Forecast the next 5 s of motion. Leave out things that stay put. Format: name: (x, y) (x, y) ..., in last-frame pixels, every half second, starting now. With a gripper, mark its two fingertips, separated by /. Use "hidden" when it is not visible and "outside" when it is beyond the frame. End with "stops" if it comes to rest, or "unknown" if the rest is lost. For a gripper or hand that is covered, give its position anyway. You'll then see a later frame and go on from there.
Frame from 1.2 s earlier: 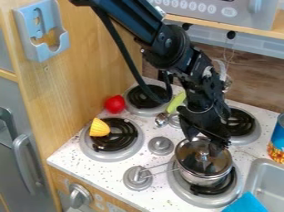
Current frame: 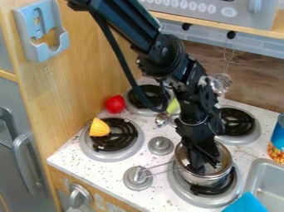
round metal pot lid: (204, 157) (204, 157) (204, 157) (203, 156) (203, 156) (202, 156) (190, 143) (177, 131) (168, 128) (158, 126) (156, 124)
black robot gripper: (193, 167)/(199, 170) (192, 158)/(202, 167) (192, 144)/(210, 161) (195, 143)/(212, 158) (198, 148)/(209, 158) (199, 152)/(205, 158) (187, 140)/(194, 145) (174, 127)/(181, 132) (165, 126)/(172, 131) (156, 125)/(162, 129) (150, 122)/(162, 129)

